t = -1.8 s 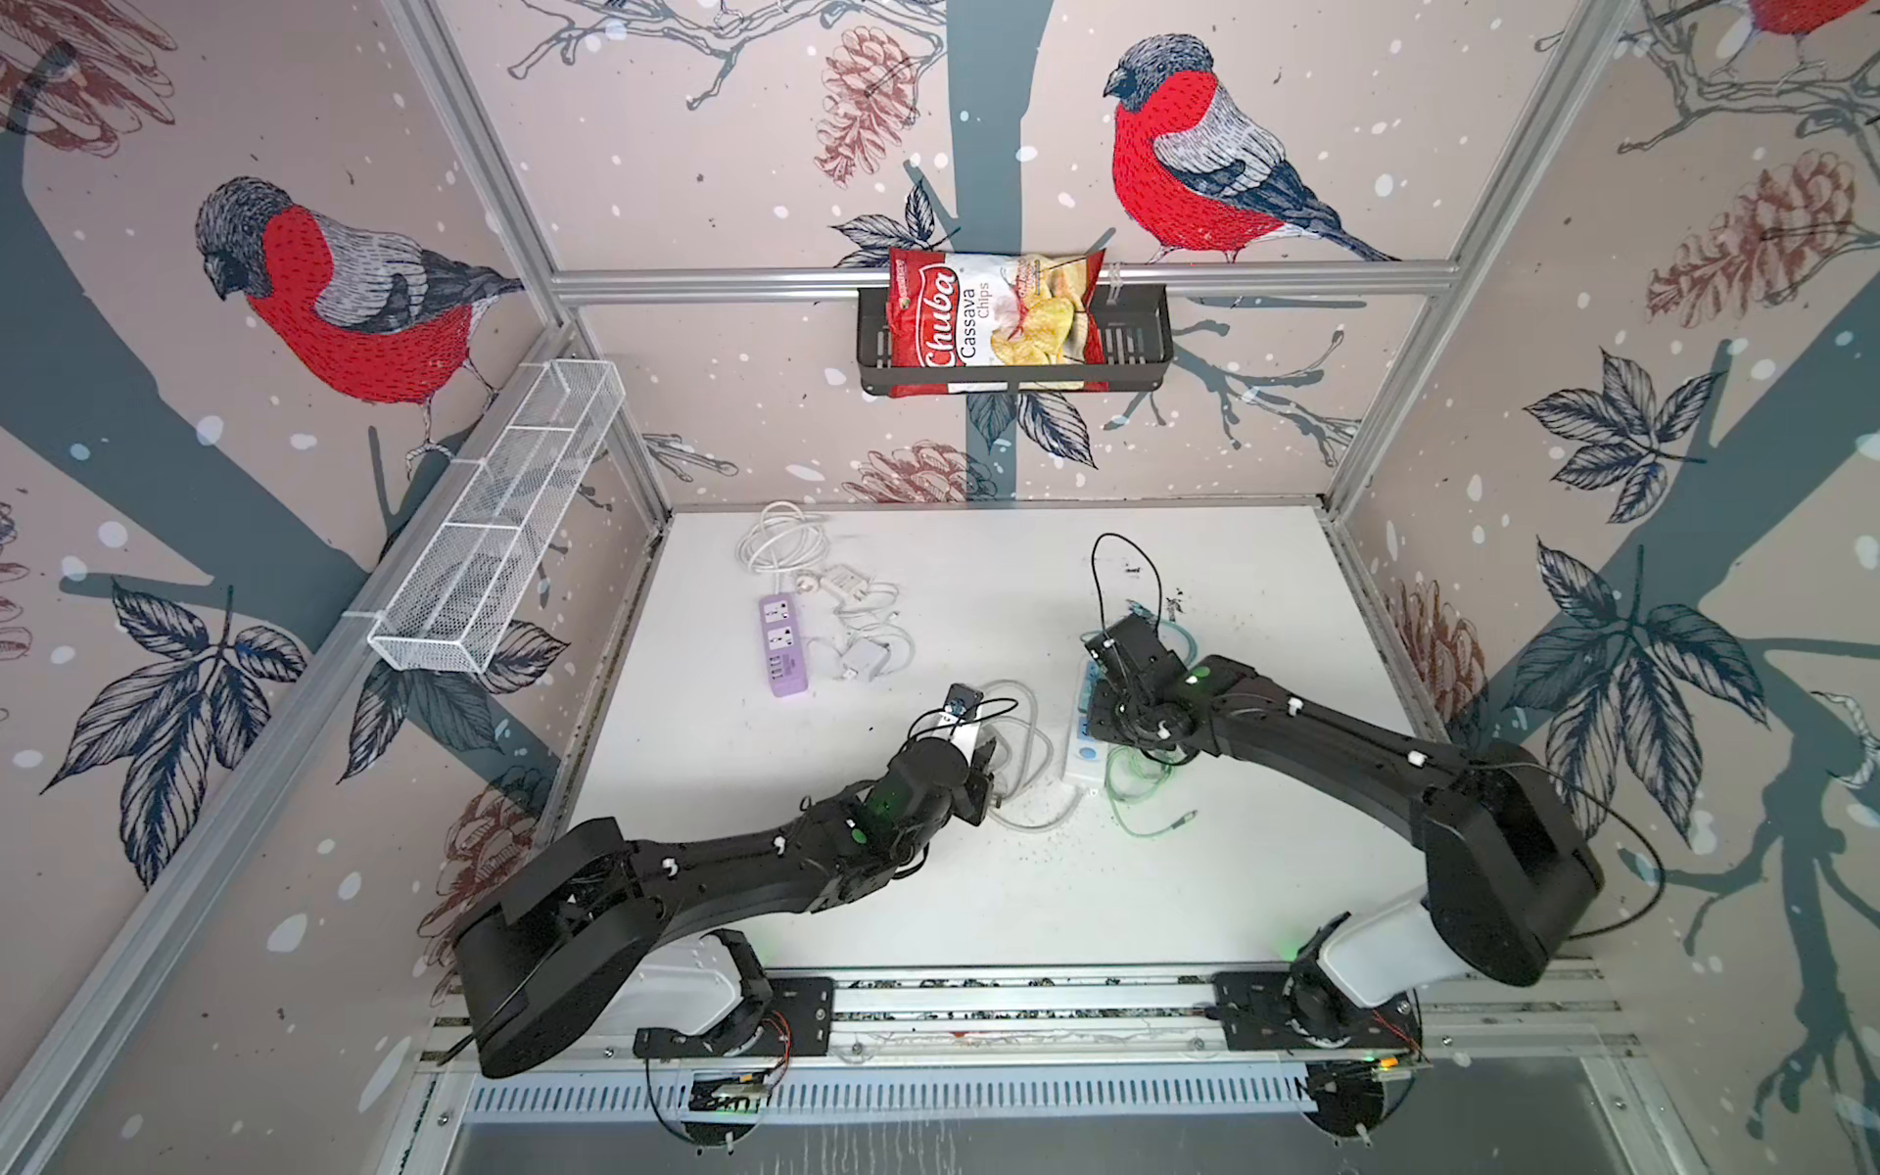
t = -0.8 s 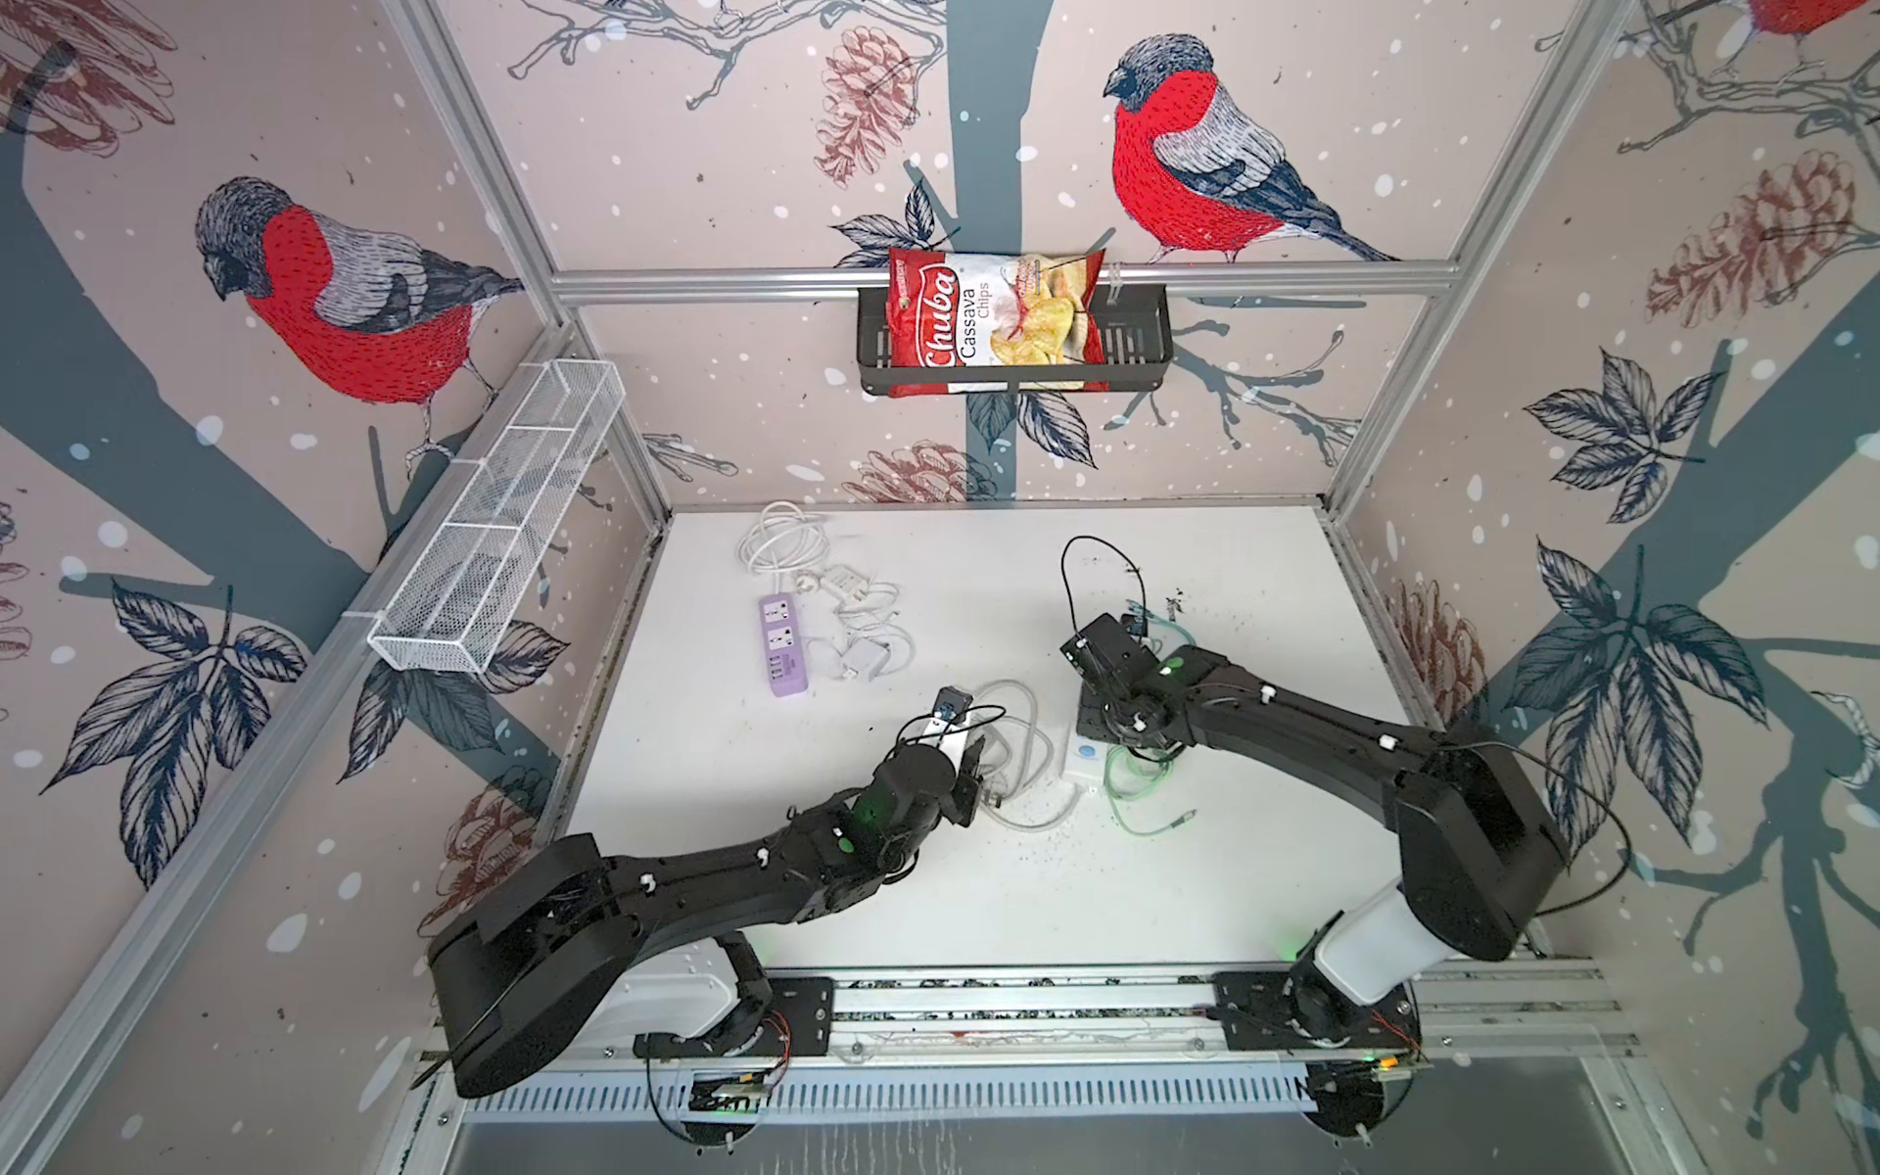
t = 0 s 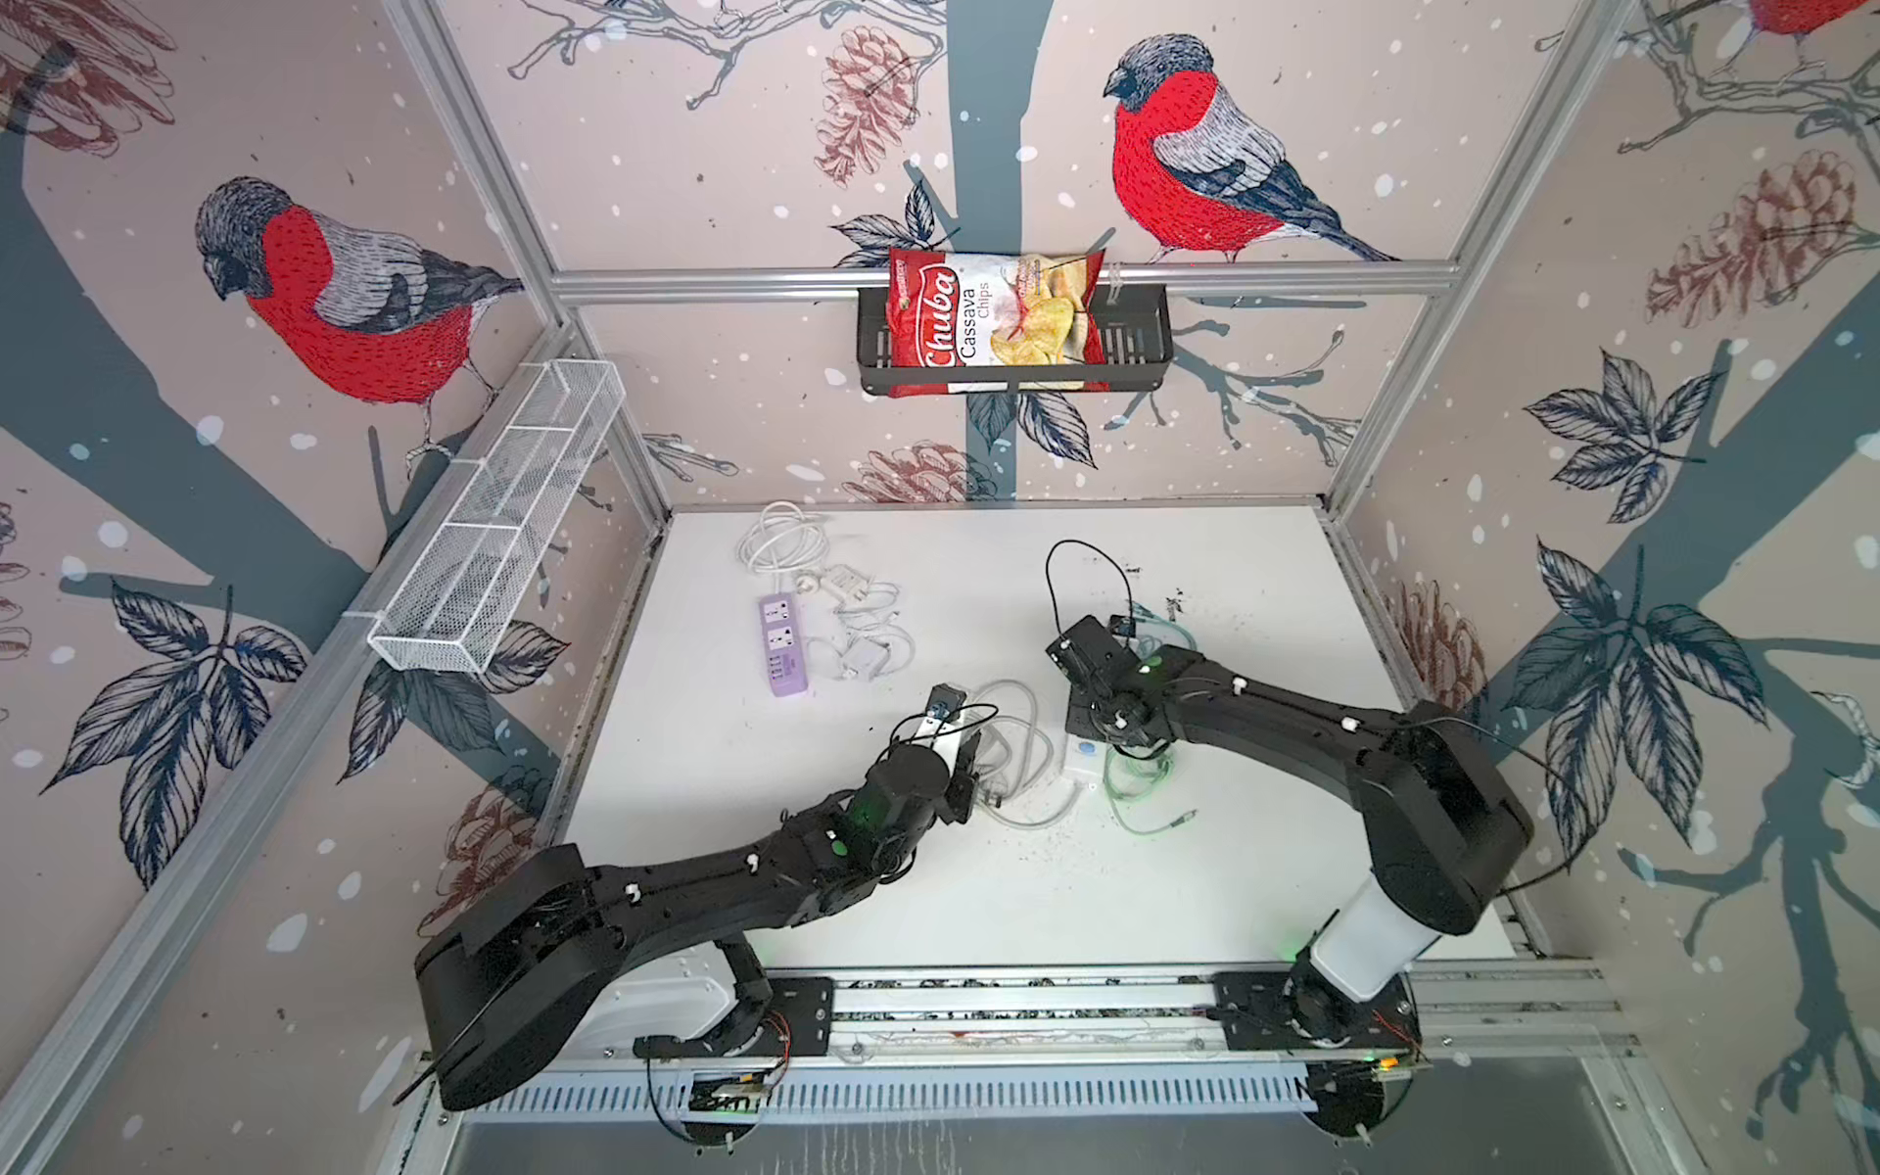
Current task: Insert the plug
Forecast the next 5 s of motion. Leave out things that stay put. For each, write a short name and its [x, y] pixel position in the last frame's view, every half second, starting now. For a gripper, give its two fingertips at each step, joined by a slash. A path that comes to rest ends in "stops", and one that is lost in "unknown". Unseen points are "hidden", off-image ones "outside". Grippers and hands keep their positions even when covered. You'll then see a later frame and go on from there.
white and blue power strip: [1093, 714] [1090, 696] [1122, 643] [1154, 635] [1169, 634] stops
purple power strip: [781, 643] [781, 643] [781, 643] [781, 643] hidden hidden [781, 643] [781, 643] [777, 665] [793, 723] [825, 781]
grey-white coiled power cord: [1019, 752] [1010, 746] [1005, 720] [1017, 711] stops
robot's left gripper: [958, 727]/[979, 736] [932, 718]/[959, 728] [873, 706]/[918, 714] [788, 682]/[841, 673] [742, 649]/[793, 631] [746, 624]/[795, 608] [756, 611]/[802, 595] [759, 617]/[804, 602] [758, 646]/[786, 635] [776, 713]/[809, 698] [809, 785]/[839, 763]
robot's right gripper: [1091, 717]/[1110, 720] [1090, 701]/[1108, 705] [1124, 648]/[1141, 653] [1169, 633]/[1186, 638] [1164, 652]/[1189, 657] [1159, 671]/[1195, 679] [1171, 675]/[1220, 686] [1180, 702]/[1233, 715] [1184, 719]/[1240, 734] [1145, 723]/[1205, 729] [1079, 747]/[1136, 741]

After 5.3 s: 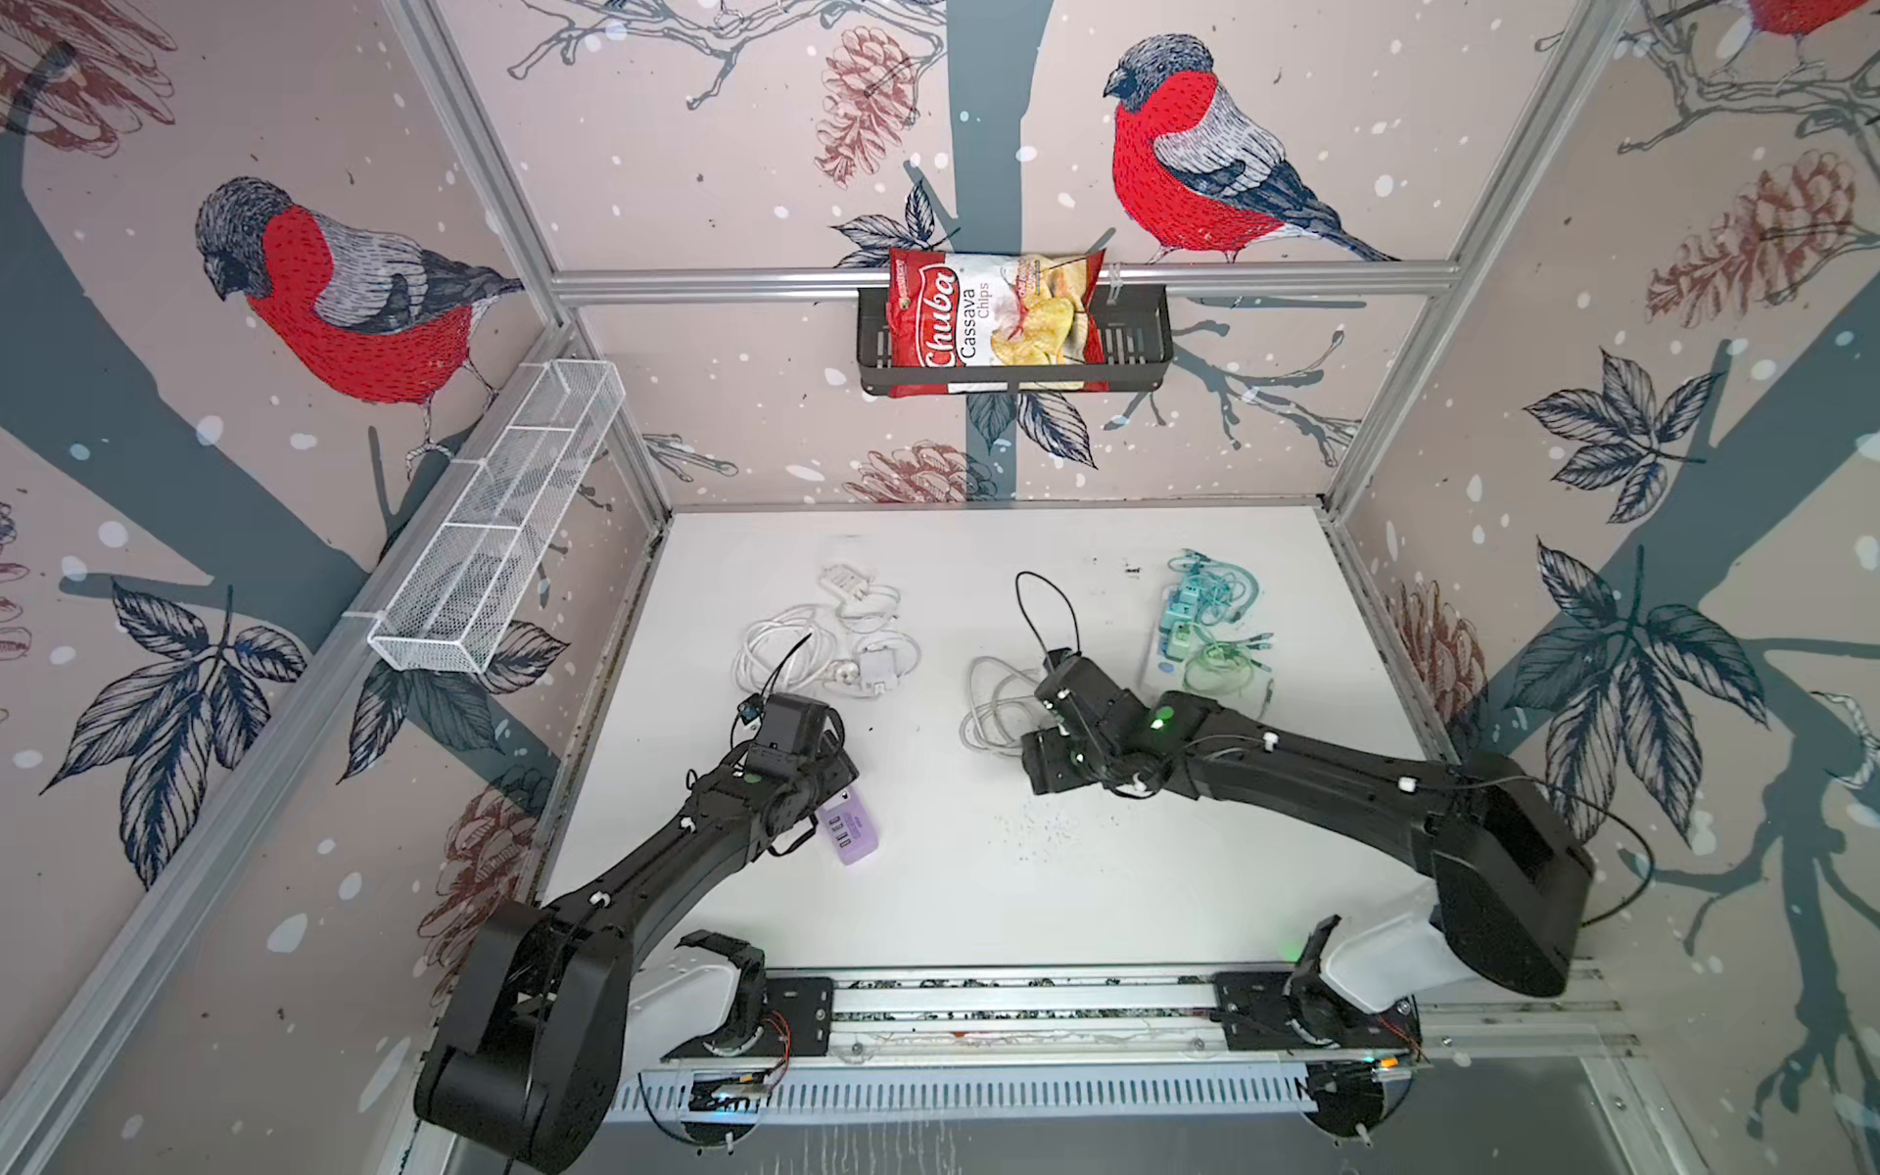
purple power strip: [837, 805] [835, 803] [831, 798] [833, 795] [847, 790] [899, 790] stops
robot's left gripper: [801, 787]/[842, 757] [778, 740]/[829, 709] [726, 675]/[775, 643] [708, 632]/[756, 597] [721, 624]/[770, 594] [790, 639]/[840, 626] [840, 635]/[886, 628] [884, 659]/[928, 652] [871, 649]/[918, 643] [866, 663]/[913, 656] [900, 687]/[938, 679]
robot's right gripper: [1025, 762]/[1080, 748] [928, 801]/[981, 778] [839, 835]/[893, 807] [826, 848]/[878, 818] [867, 834]/[897, 809] [927, 833]/[951, 802] [962, 845]/[994, 806] [996, 814]/[1033, 781] [1005, 813]/[1044, 782] [1010, 808]/[1049, 779] [1017, 802]/[1057, 774]

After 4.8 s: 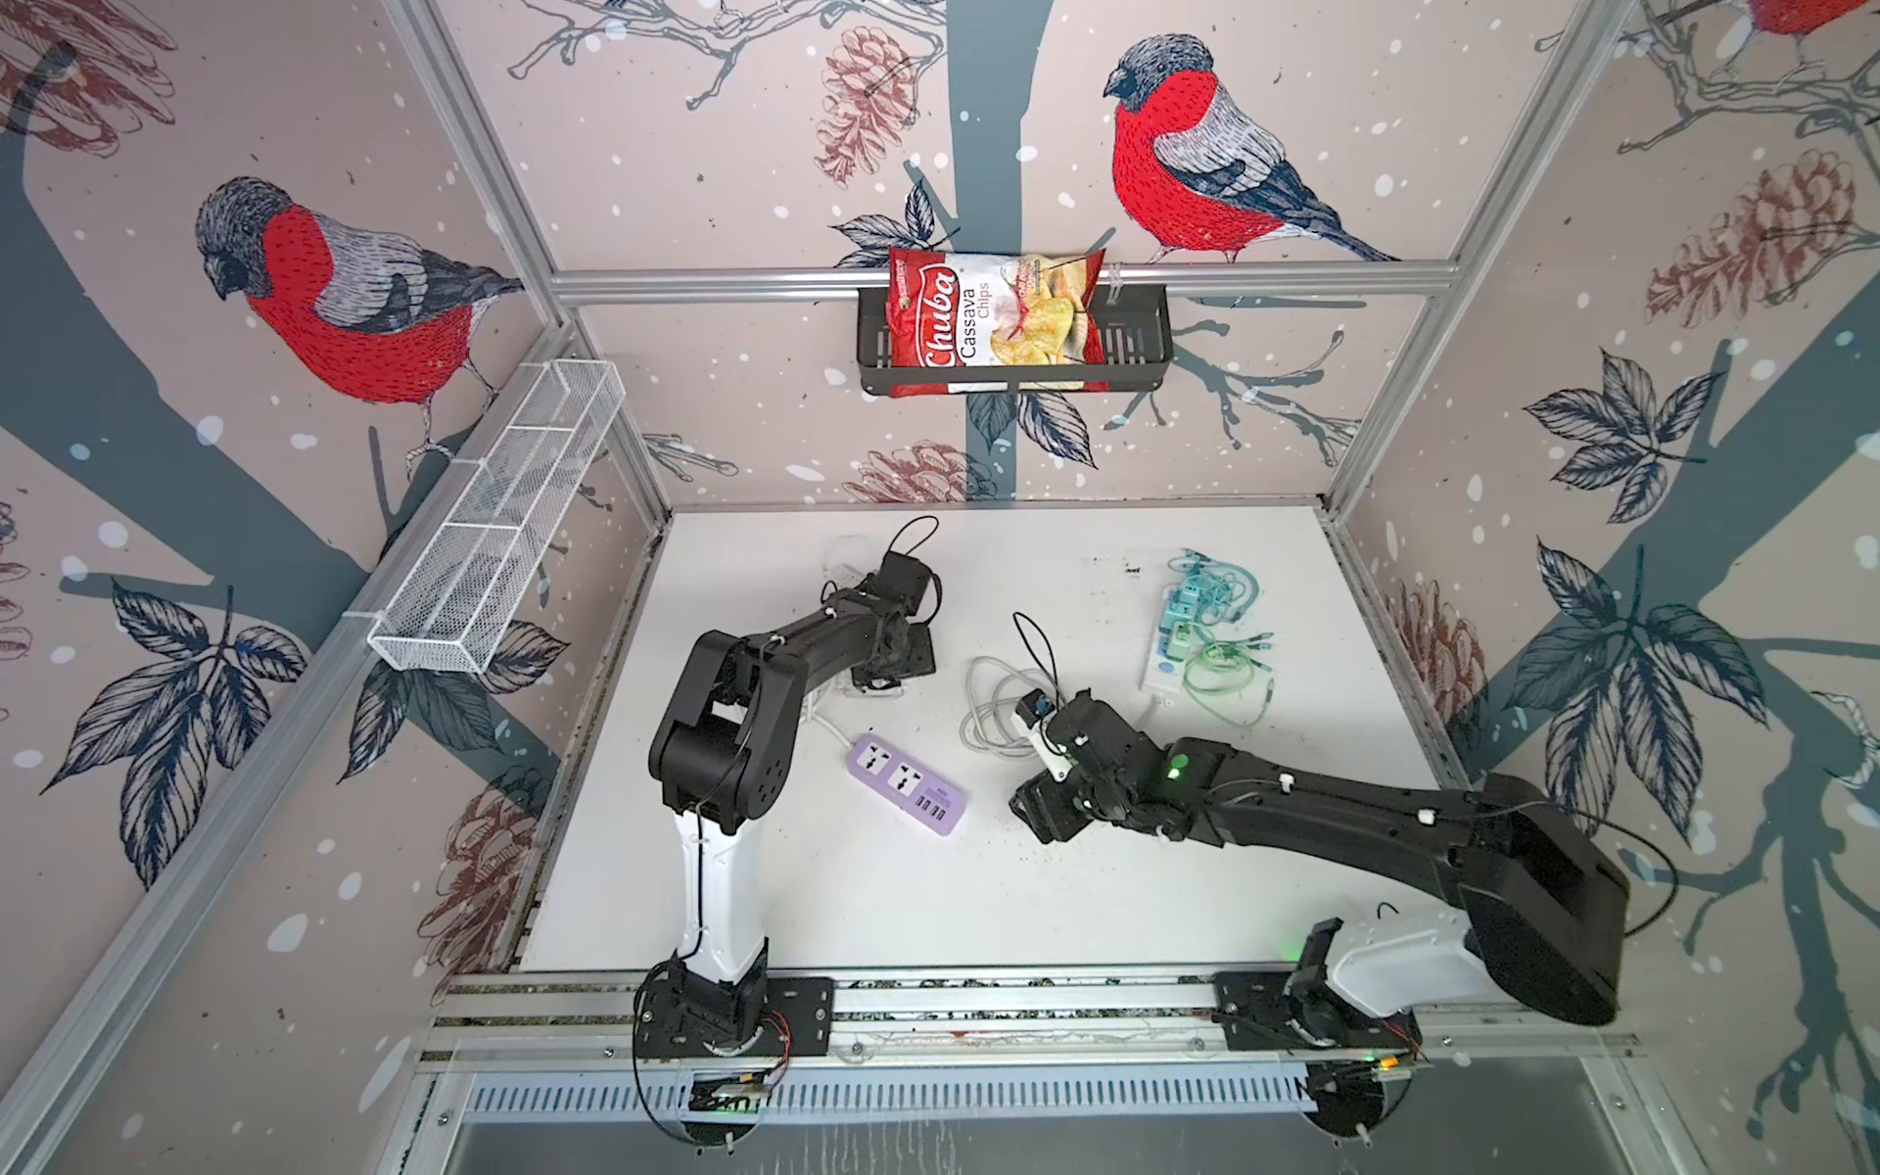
robot's left gripper: [877, 670]/[922, 662] [926, 706]/[959, 695] [914, 738]/[945, 718] [962, 712]/[989, 690] [991, 655]/[1011, 629] [994, 638]/[1011, 612] [991, 645]/[1011, 613] [985, 619]/[1014, 590] [996, 577]/[1031, 592] [971, 583]/[998, 608] [976, 601]/[999, 625]
robot's right gripper: [1013, 805]/[1053, 777] [1028, 798]/[1069, 772] [1034, 792]/[1075, 767] [1040, 783]/[1081, 760] [1078, 741]/[1124, 731] [1075, 742]/[1121, 733] [1073, 743]/[1119, 735] [1078, 745]/[1124, 737] [1084, 747]/[1131, 741] stops

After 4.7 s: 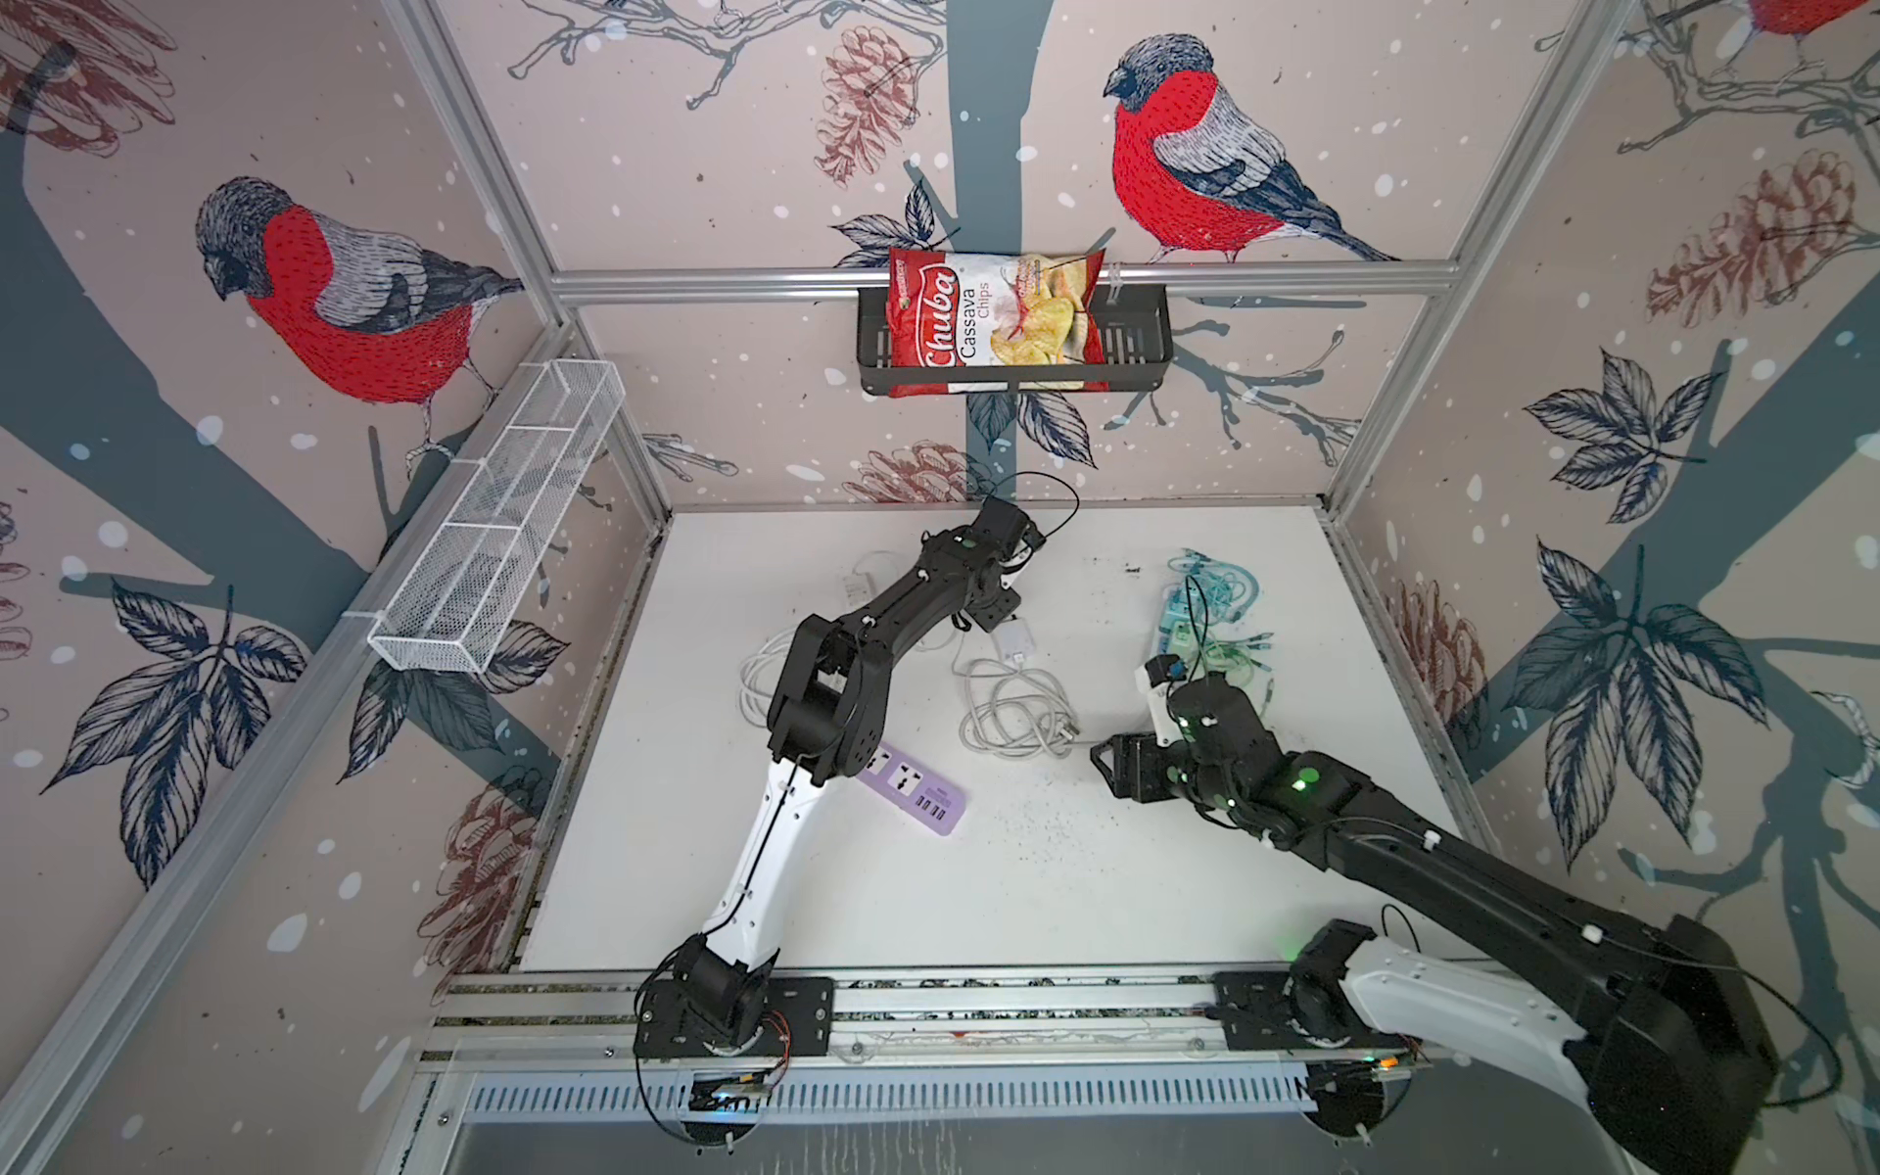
white charger plug: [1010, 634] [1014, 644] [1016, 649] hidden hidden hidden hidden [940, 611] [918, 797] [909, 843] [934, 812]
robot's left gripper: [972, 586]/[997, 612] [965, 619]/[988, 643] [947, 659]/[973, 680] [940, 694]/[969, 710] [936, 689]/[969, 704] [925, 683]/[958, 697] [886, 669]/[924, 676] [796, 693]/[843, 681] [783, 743]/[828, 726] stops
robot's right gripper: [1094, 753]/[1140, 749] [1094, 753]/[1140, 749] [1074, 741]/[1120, 738] [1019, 676]/[1063, 674] [991, 680]/[1034, 672] [989, 682]/[1020, 672] [982, 629]/[1013, 619] [935, 641]/[968, 619] [938, 831]/[961, 794] [907, 883]/[928, 848] [945, 824]/[967, 794]

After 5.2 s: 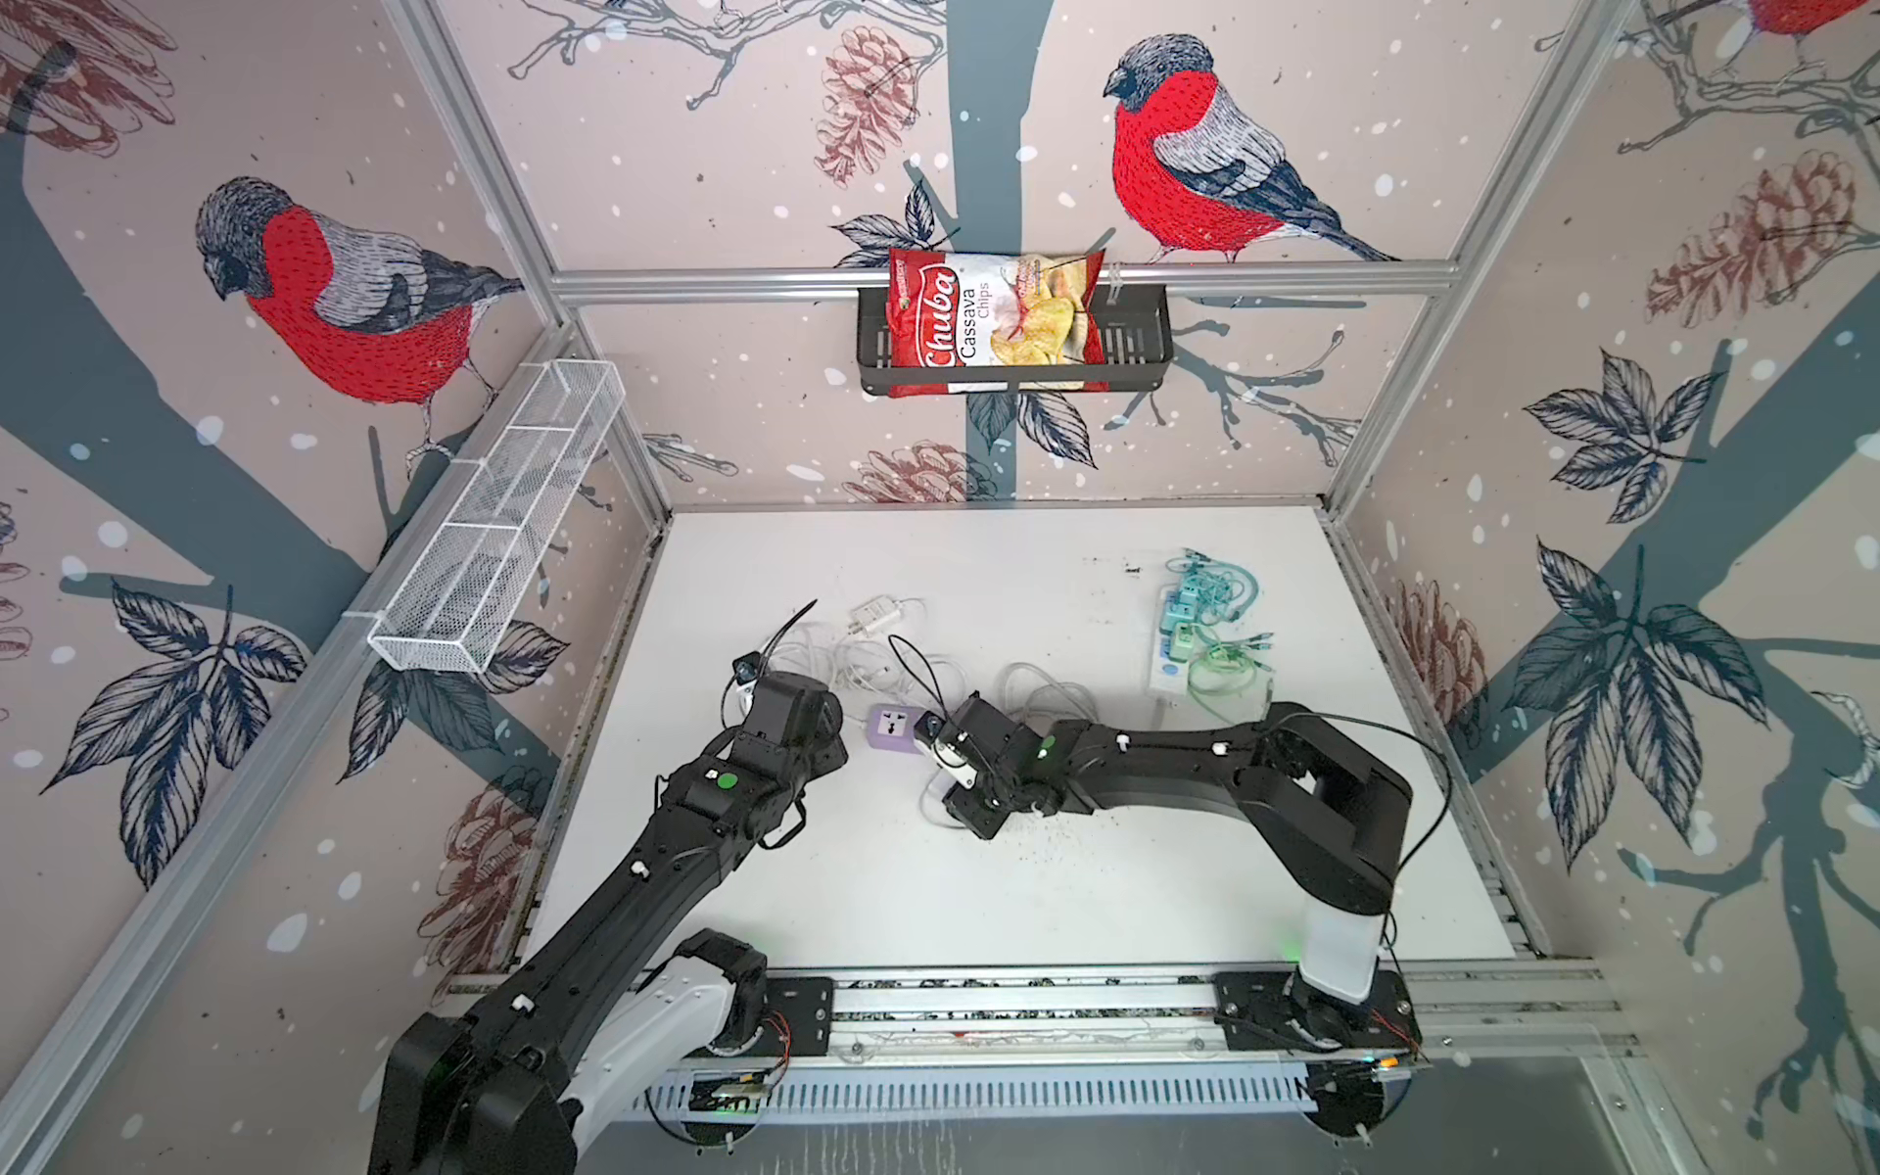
robot's left gripper: [782, 745]/[828, 725] [820, 764]/[864, 750] [856, 754]/[901, 752] [901, 743]/[941, 761] [942, 764]/[965, 801] [931, 777]/[939, 818] [948, 765]/[949, 815] [949, 786]/[946, 835] [963, 772]/[958, 820] [975, 758]/[970, 806] [976, 744]/[973, 791]
robot's right gripper: [955, 815]/[976, 786] [966, 848]/[989, 809] [974, 851]/[998, 811] [1047, 754]/[1084, 736] [1089, 740]/[1125, 732] stops

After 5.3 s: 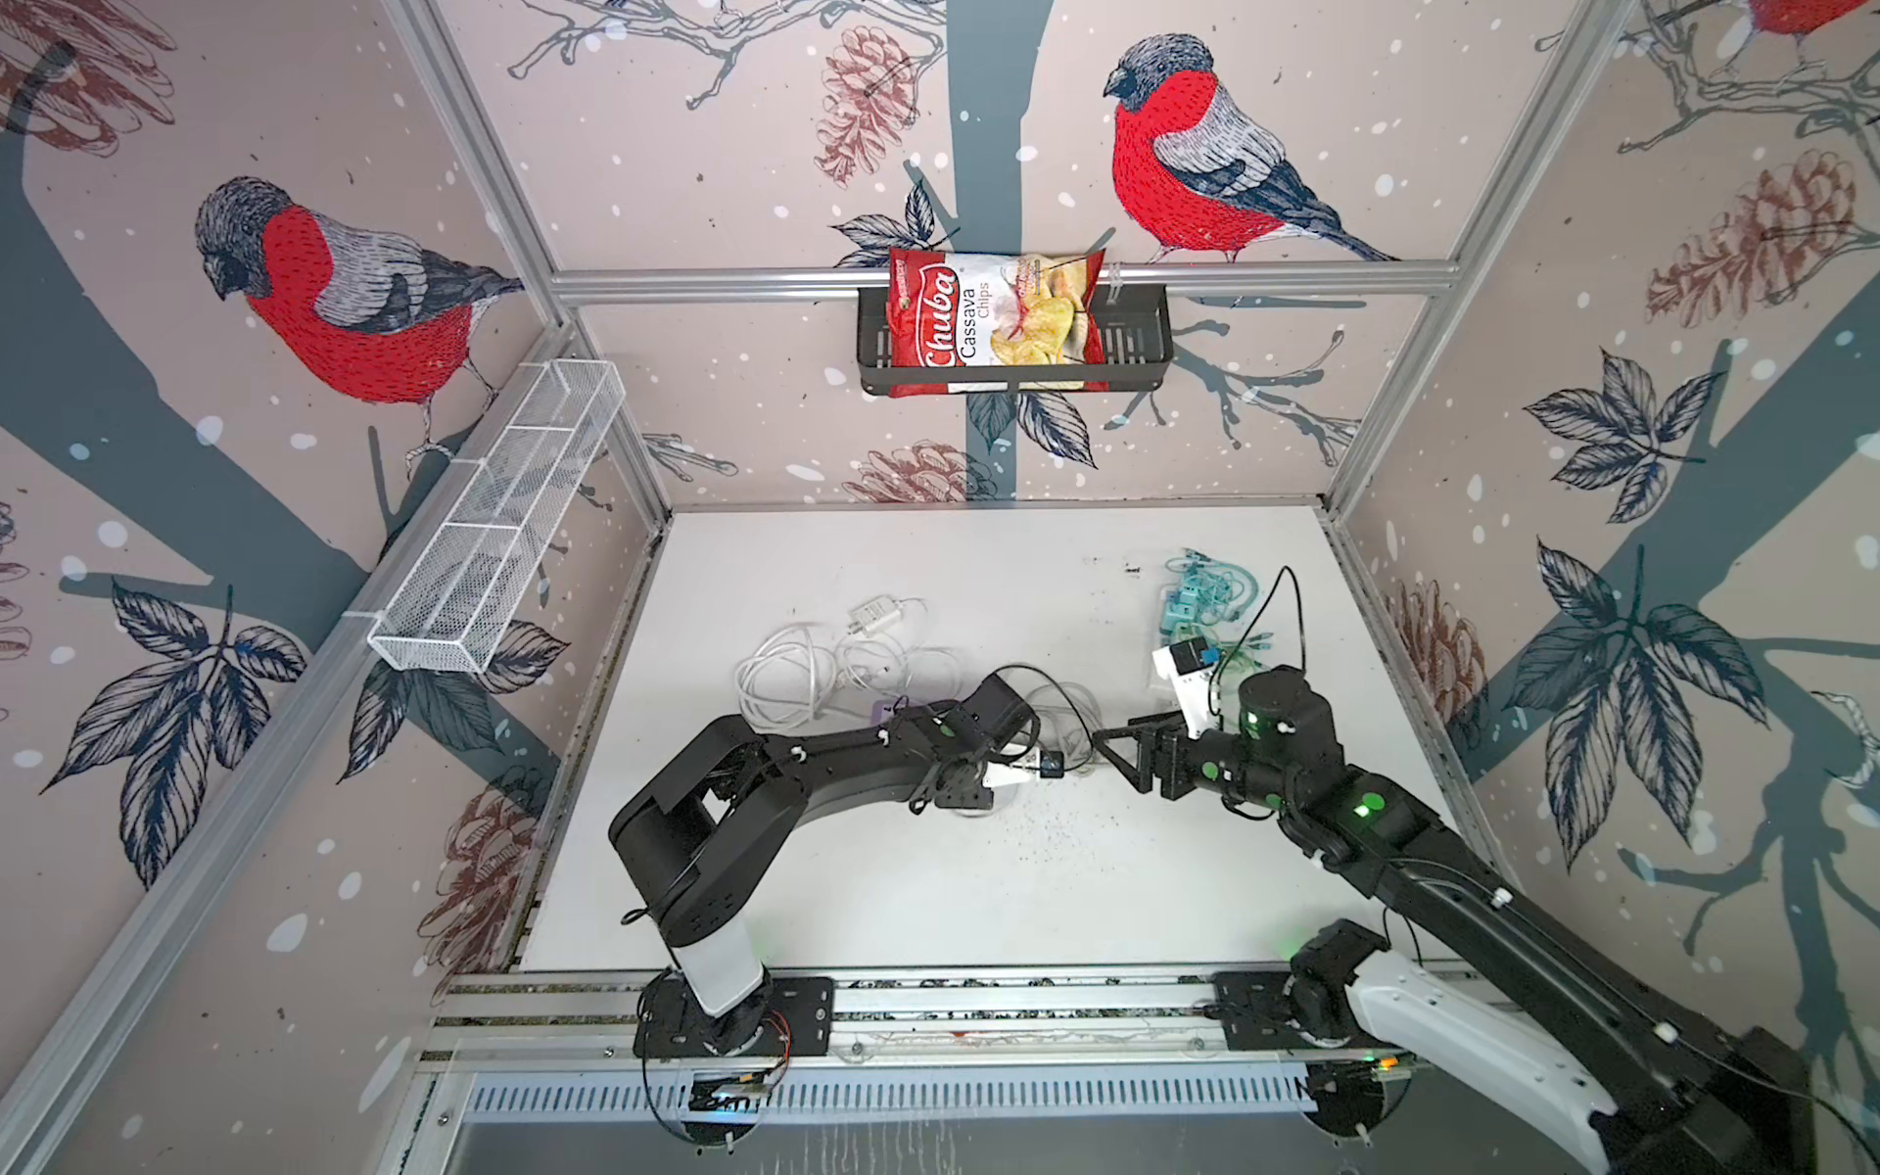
white charger plug: hidden hidden hidden [1006, 729] [1006, 719] [1005, 717] [1005, 717] [1005, 717] [1016, 693] [1057, 670] [1028, 632]
robot's left gripper: [973, 742]/[972, 789] [973, 750]/[973, 789] [1000, 718]/[1008, 758] [1011, 710]/[1026, 749] [1001, 708]/[1018, 747] [996, 711]/[1013, 750] [995, 709]/[1012, 747] [992, 712]/[1010, 750] [966, 683]/[1002, 739] [885, 647]/[945, 682] [813, 676]/[880, 686]
robot's right gripper: [1095, 737]/[1128, 726] [1118, 725]/[1154, 723] [1118, 736]/[1144, 743] [1060, 739]/[1085, 745] [1027, 730]/[1054, 734] [1011, 732]/[1034, 735] [1002, 732]/[1021, 734] [1000, 736]/[1013, 736] [1019, 704]/[1034, 706] [1063, 675]/[1078, 678] [1012, 648]/[1029, 647]

